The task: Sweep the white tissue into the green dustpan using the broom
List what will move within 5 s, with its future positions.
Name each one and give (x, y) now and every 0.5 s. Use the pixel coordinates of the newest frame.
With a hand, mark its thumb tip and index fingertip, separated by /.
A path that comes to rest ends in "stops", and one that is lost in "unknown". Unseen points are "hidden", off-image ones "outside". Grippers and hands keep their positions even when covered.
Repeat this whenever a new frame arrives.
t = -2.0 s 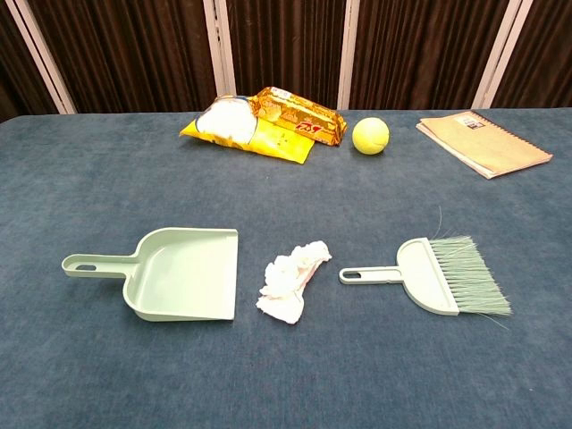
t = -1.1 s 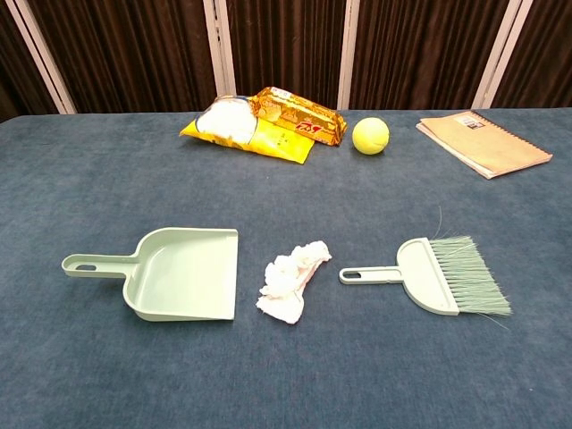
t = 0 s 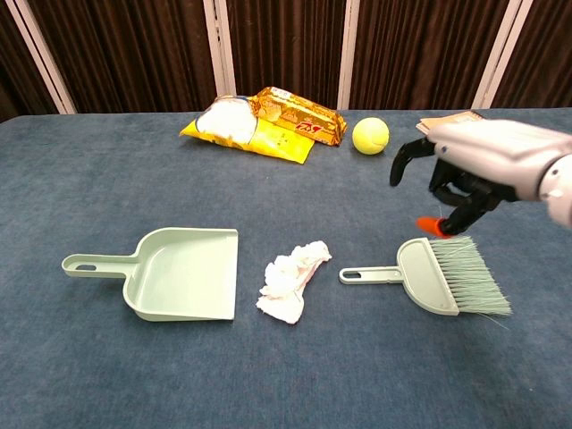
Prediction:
green dustpan: (168, 273) (168, 273) (168, 273) (168, 273) (168, 273) (168, 273) (168, 273) (168, 273) (168, 273) (166, 278) (182, 270)
green hand broom: (434, 276) (434, 276) (434, 276) (434, 276) (440, 277) (438, 264) (436, 256) (437, 256) (440, 259) (445, 261) (438, 260)
left robot hand: outside outside outside outside outside outside (30, 243)/(61, 207) (80, 263)/(103, 235) (88, 274)/(109, 247) (89, 275)/(105, 256) (107, 260)/(122, 241)
right robot hand: (419, 222)/(393, 183) (396, 265)/(374, 230) (385, 282)/(367, 248) (384, 293)/(371, 267) (388, 285)/(382, 264) (391, 261)/(387, 241) (394, 247)/(390, 228) (395, 246)/(390, 226) (399, 249)/(394, 229) (401, 248)/(398, 228) (397, 255)/(391, 234)

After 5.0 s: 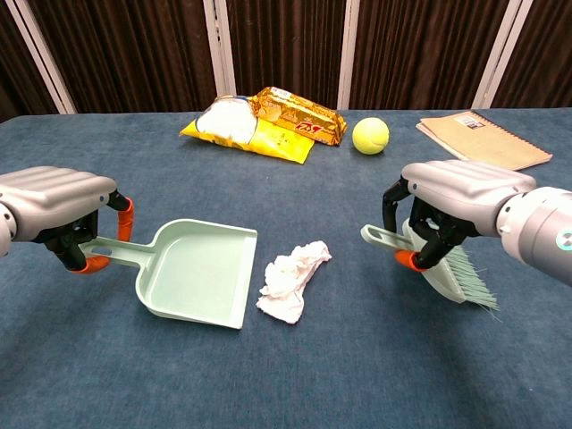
green dustpan: (182, 270) (199, 276) (217, 278) (235, 281) (230, 281) (225, 280) (229, 284) (230, 285) (232, 284) (230, 284) (227, 282)
green hand broom: (438, 260) (400, 264) (351, 262) (293, 254) (262, 207) (339, 218) (310, 249) (262, 246) (301, 209) (352, 181) (372, 186)
crumpled white tissue: (290, 281) (290, 281) (291, 284) (274, 290) (235, 284) (235, 287) (239, 290) (229, 292) (234, 292) (241, 295) (241, 292)
left robot hand: (107, 260)/(122, 241) (124, 266)/(140, 247) (144, 268)/(159, 250) (161, 271)/(176, 253) (156, 269)/(169, 251) (150, 269)/(164, 251) (154, 274)/(168, 256) (157, 276)/(170, 257) (158, 277)/(171, 258) (156, 279)/(169, 260) (122, 274)/(165, 194)
right robot hand: (397, 255)/(391, 234) (364, 251)/(358, 229) (316, 244)/(313, 221) (262, 226)/(263, 198) (244, 168)/(249, 137) (329, 188)/(326, 172) (286, 228)/(282, 206) (247, 188)/(262, 171) (281, 158)/(296, 144) (338, 137)/(353, 125) (363, 143)/(376, 131)

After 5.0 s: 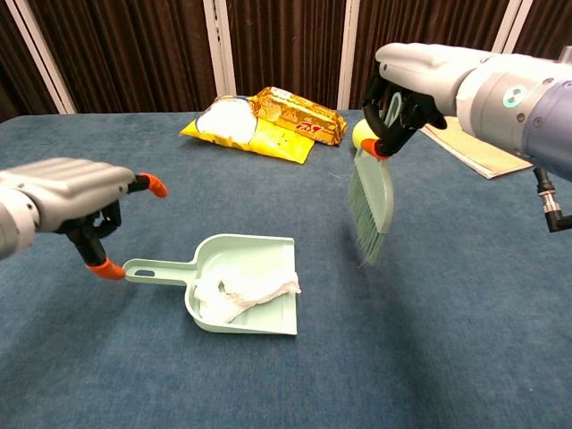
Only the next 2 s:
green hand broom: (372, 186) (418, 202) (454, 230) stops
left robot hand: (122, 274)/(165, 194) (71, 234)/(112, 150) (46, 203)/(82, 112) (31, 197)/(69, 94) outside
right robot hand: (363, 143)/(376, 131) (417, 144)/(430, 134) (450, 103)/(462, 91) (493, 140)/(490, 90) (544, 192)/(515, 80)

